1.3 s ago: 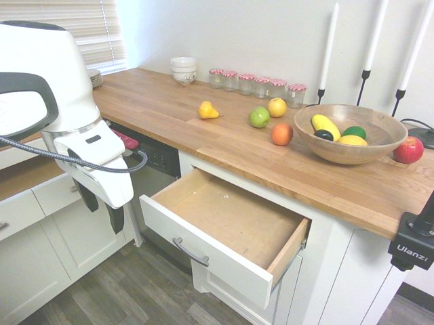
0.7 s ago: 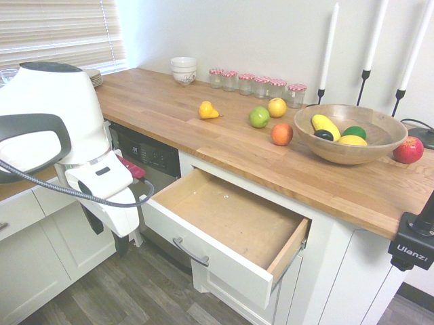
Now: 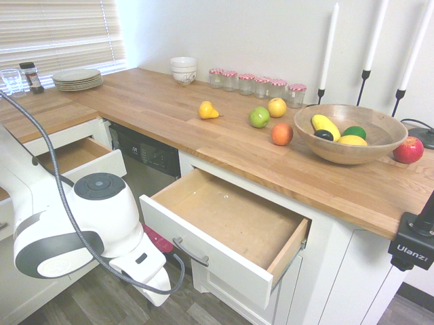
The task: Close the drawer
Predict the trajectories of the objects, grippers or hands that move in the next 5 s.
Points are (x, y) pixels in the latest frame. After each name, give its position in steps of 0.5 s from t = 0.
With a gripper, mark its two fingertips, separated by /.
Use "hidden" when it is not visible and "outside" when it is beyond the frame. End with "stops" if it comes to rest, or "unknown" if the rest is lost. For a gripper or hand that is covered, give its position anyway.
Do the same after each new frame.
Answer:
white wooden drawer with metal handle: (224, 232) (224, 232) (224, 232) (224, 232) (224, 232) (225, 231) (229, 227) (240, 217) (248, 209) (254, 204) (257, 201)
gripper: (153, 304)/(131, 283) (168, 296)/(146, 278) (171, 298)/(149, 280) (168, 293)/(156, 283) (168, 287)/(166, 285) (181, 274)/(181, 274) (192, 257)/(192, 257) (204, 244)/(204, 244) (218, 233)/(218, 233) (227, 228)/(227, 228) (230, 224)/(230, 224)

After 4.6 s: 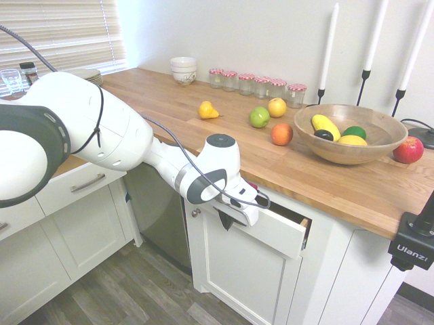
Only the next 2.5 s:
gripper: (229, 226)/(229, 226) (230, 224)/(230, 224) (229, 226)/(229, 226) (212, 223)/(212, 223) (170, 222)/(170, 222) (136, 249)/(132, 245)

